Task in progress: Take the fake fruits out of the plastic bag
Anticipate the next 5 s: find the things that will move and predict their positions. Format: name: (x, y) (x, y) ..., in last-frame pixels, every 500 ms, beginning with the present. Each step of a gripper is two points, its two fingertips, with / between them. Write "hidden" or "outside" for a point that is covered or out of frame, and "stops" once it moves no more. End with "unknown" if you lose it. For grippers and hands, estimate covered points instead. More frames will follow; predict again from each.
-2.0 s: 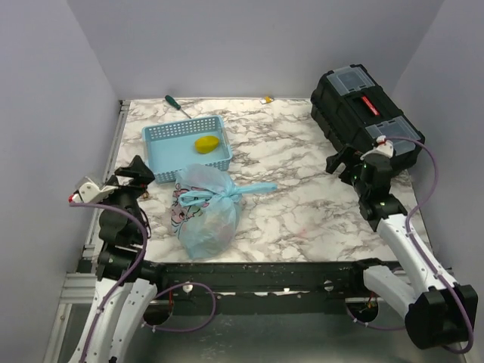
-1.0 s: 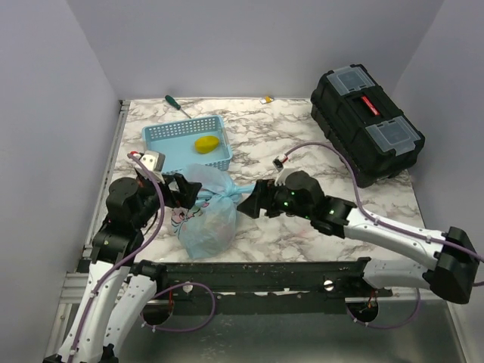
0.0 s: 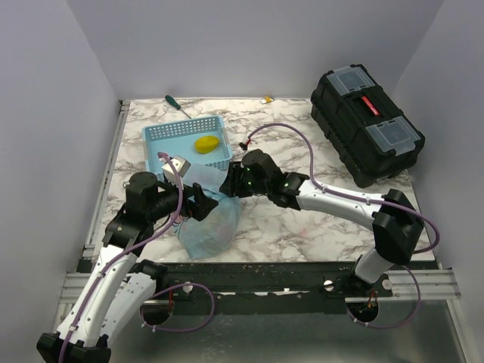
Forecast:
light blue plastic bag: (209, 210) (209, 210) (214, 210) (242, 205) (258, 207) (274, 209) (279, 212) stops
light blue perforated basket: (187, 148) (187, 148) (187, 148) (187, 148) (187, 148) (187, 148) (187, 148) (192, 147) (195, 146) (196, 146) (209, 144)
yellow fake fruit: (206, 144) (206, 144) (206, 144) (206, 144) (206, 144) (206, 144) (206, 144) (211, 142) (215, 141) (215, 141) (228, 135)
robot's left gripper: (198, 190)/(217, 201) (201, 191)/(219, 202) (202, 192)/(220, 203) (202, 192)/(220, 203) (192, 187)/(215, 190) (148, 158)/(171, 143) (136, 159)/(157, 146) (155, 150)/(164, 144) (151, 151)/(169, 140) (152, 158)/(165, 150) (169, 148)/(170, 148)
robot's right gripper: (221, 189)/(230, 188) (222, 190)/(232, 189) (238, 187)/(238, 187) (270, 185)/(270, 185) (302, 191)/(302, 191) (304, 192)/(304, 192) (307, 190)/(307, 190) (307, 190)/(307, 190) (303, 192)/(303, 192) stops

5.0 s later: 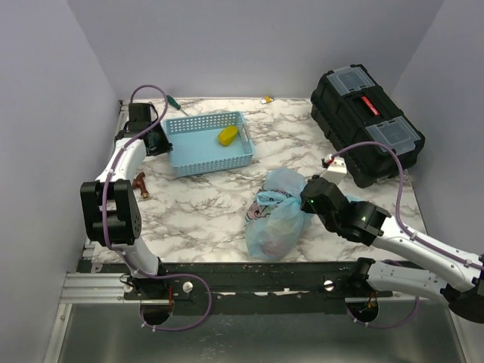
light blue plastic bag: (278, 215) (278, 215) (274, 216) (267, 218) (257, 221) (254, 222) (254, 222) (254, 221) (255, 220) (253, 216) (247, 215)
light blue perforated basket: (209, 144) (235, 151) (243, 149) stops
yellow fake fruit: (228, 135) (257, 146) (266, 145) stops
robot's left gripper: (169, 148)/(171, 148) (198, 152)/(200, 151) (198, 149)/(210, 145) (218, 173)/(234, 171) (244, 210)/(259, 221) (253, 209)/(259, 212) (260, 212)/(260, 212) (259, 213)/(259, 213) (254, 215)/(254, 215) (227, 207)/(227, 207) (199, 202)/(199, 202)
robot's right gripper: (303, 193)/(303, 193) (301, 193)/(301, 193) (295, 194)/(295, 194) (281, 197)/(281, 197) (269, 199)/(269, 199) (267, 199)/(267, 199) (264, 201)/(268, 201) (263, 200)/(270, 200) (274, 196)/(275, 196) (300, 192)/(300, 192) (317, 197)/(317, 197)

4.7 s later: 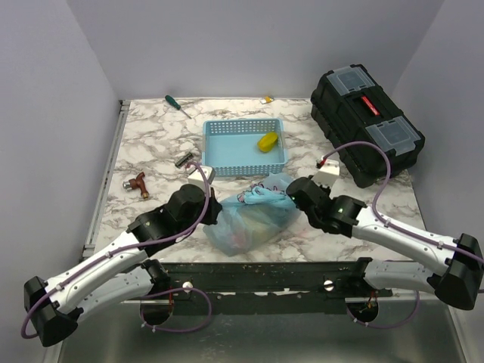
light blue plastic bag: (251, 216) (246, 215) (240, 215) (238, 215) (236, 216) (235, 216) (235, 217) (234, 218) (233, 218) (235, 214) (238, 210)
robot's left gripper: (220, 205)/(220, 205) (197, 204)/(197, 204) (201, 201)/(217, 206) (231, 183)/(248, 202) (242, 185)/(250, 198) (245, 195)/(245, 195) (244, 200)/(244, 200) (245, 199)/(245, 199) (246, 194)/(246, 194) (242, 190)/(242, 190) (222, 186)/(222, 186)
robot's right gripper: (306, 193)/(306, 193) (314, 198)/(315, 198) (281, 205)/(288, 205) (286, 208)/(294, 207) (286, 206)/(294, 205) (269, 205)/(281, 198) (250, 209)/(260, 195) (244, 202)/(257, 186) (250, 199)/(265, 181) (266, 185)/(278, 179) (288, 182)/(292, 182)

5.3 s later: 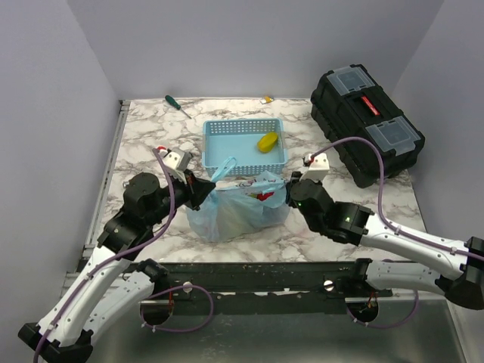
light blue plastic bag: (238, 206) (238, 209) (237, 211) (237, 211) (237, 211) (237, 211) (237, 211) (233, 204) (218, 180) (209, 181) (201, 183)
robot's left gripper: (214, 182)/(214, 182) (211, 177)/(221, 183) (217, 177)/(232, 194) (223, 192)/(234, 222) (239, 200)/(249, 234) (246, 198)/(252, 210) (237, 201)/(237, 202) (225, 177)/(225, 177) (171, 145)/(171, 145) (181, 146)/(181, 146) (162, 155)/(162, 155)
robot's right gripper: (288, 183)/(296, 183) (270, 184)/(296, 178) (251, 188)/(275, 174) (240, 176)/(264, 162) (240, 175)/(265, 161) (235, 174)/(260, 160) (226, 172)/(245, 160) (251, 142)/(251, 142) (285, 107)/(285, 107) (278, 101)/(278, 101) (237, 103)/(237, 103)

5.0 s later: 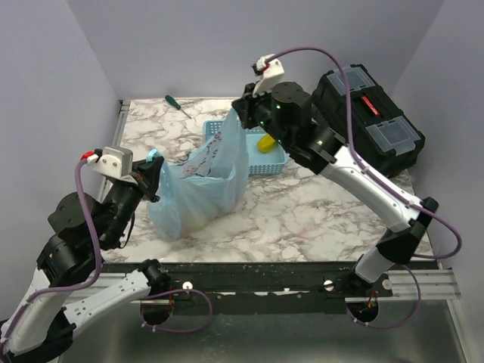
light blue plastic bag: (200, 183) (199, 188) (215, 202) (222, 205) (224, 206) (223, 206) (223, 207) (223, 208) (223, 208) (223, 207) (223, 203)
robot's left gripper: (161, 155)/(161, 155) (205, 193)/(205, 193) (231, 220)/(231, 220) (234, 219)/(235, 221) (240, 218)/(240, 218) (242, 217)/(242, 217) (242, 210)/(244, 227) (221, 163)/(238, 194) (238, 185)/(257, 195) (227, 180)/(229, 180) (183, 164)/(183, 164)
robot's right gripper: (233, 103)/(233, 103) (211, 98)/(211, 98) (215, 114)/(224, 110) (232, 128)/(261, 117) (277, 146)/(308, 143) (261, 191)/(281, 192) (250, 194)/(251, 194) (251, 188)/(251, 188) (252, 188)/(252, 188) (252, 188)/(252, 188) (245, 169)/(245, 169)

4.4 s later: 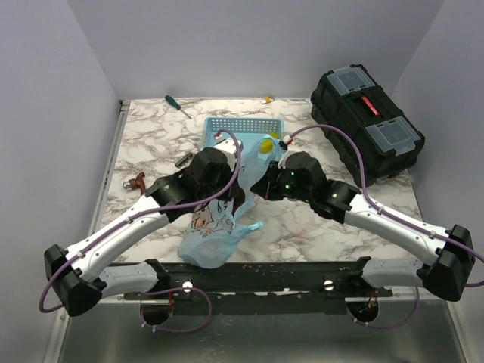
light blue plastic bag: (223, 208) (223, 204) (223, 200) (223, 198) (223, 201) (222, 202) (219, 200) (219, 201) (219, 205) stops
robot's left gripper: (233, 183)/(237, 185) (197, 164)/(197, 164) (163, 167)/(163, 167) (165, 170)/(165, 170) (180, 172)/(180, 172) (187, 174)/(187, 174) (192, 166)/(192, 166) (189, 151)/(189, 151) (190, 165)/(190, 165) (193, 173)/(193, 173) (193, 173)/(193, 173)
robot's right gripper: (252, 188)/(252, 188) (246, 178)/(246, 178) (267, 161)/(267, 161) (288, 166)/(288, 166) (265, 164)/(284, 159) (236, 170)/(243, 155) (215, 218)/(215, 218) (223, 250)/(223, 250) (224, 251)/(227, 246) (231, 253)/(243, 237) (233, 228)/(242, 219)

